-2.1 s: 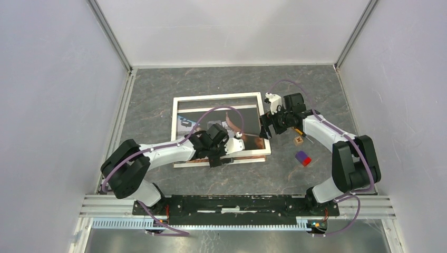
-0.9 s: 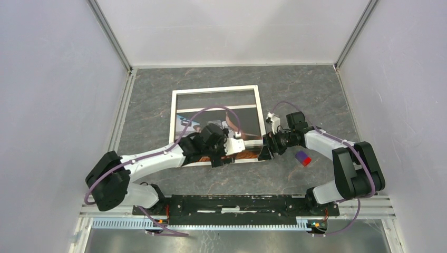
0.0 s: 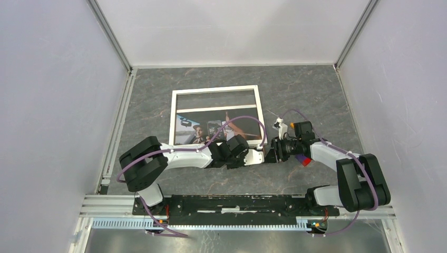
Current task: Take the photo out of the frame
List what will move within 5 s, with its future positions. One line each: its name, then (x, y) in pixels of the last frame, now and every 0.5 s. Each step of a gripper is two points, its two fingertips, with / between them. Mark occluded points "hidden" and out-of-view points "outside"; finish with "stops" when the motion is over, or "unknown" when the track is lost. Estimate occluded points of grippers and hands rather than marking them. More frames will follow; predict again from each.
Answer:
robot's left gripper: (238, 156)/(239, 163) (238, 156)/(239, 162) (249, 151)/(251, 165) (250, 148)/(252, 163) (249, 149)/(251, 160) (249, 148)/(251, 157) (249, 147)/(251, 156) (249, 146)/(251, 156) (249, 145)/(252, 156) (237, 150)/(240, 163) (240, 152)/(243, 163)
robot's right gripper: (262, 161)/(266, 159) (261, 161)/(264, 160) (262, 161)/(266, 160) (263, 161)/(267, 161) (263, 161)/(267, 161) (262, 159)/(266, 159) (259, 157)/(264, 158) (258, 155)/(261, 158) (257, 153)/(259, 156) stops

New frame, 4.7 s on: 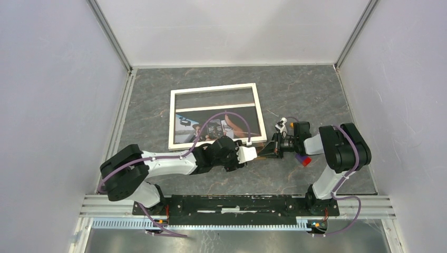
printed photo: (218, 134) (218, 136) (218, 138) (217, 143) (212, 147) (200, 116) (192, 83) (202, 88) (208, 111) (210, 120) (212, 124)
robot's left gripper: (238, 151)/(241, 163) (238, 152)/(240, 161) (230, 152)/(231, 158) (230, 162)/(230, 162) (222, 155)/(222, 155) (200, 104)/(200, 104) (198, 55)/(198, 55) (220, 105)/(220, 105) (223, 132)/(223, 132) (225, 142)/(225, 142) (227, 148)/(227, 148)
robot's right gripper: (258, 154)/(258, 154) (258, 155)/(258, 155) (259, 157)/(259, 157) (257, 152)/(261, 157) (262, 146)/(268, 148) (263, 146)/(270, 146) (263, 142)/(270, 141) stops

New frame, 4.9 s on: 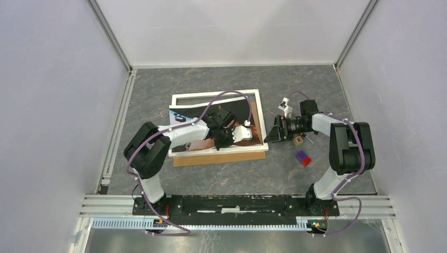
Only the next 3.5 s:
robot's left gripper: (227, 147)/(227, 147) (227, 145)/(227, 145) (228, 141)/(228, 141) (227, 138)/(226, 144) (226, 130)/(224, 145) (196, 93)/(207, 109) (131, 78)/(149, 76) (134, 119)/(150, 113)
robot's right gripper: (265, 140)/(272, 141) (265, 140)/(272, 141) (265, 140)/(272, 140) (264, 140)/(271, 141) (265, 140)/(272, 140) (268, 119)/(277, 114) (288, 84)/(303, 77) (307, 106)/(323, 105)

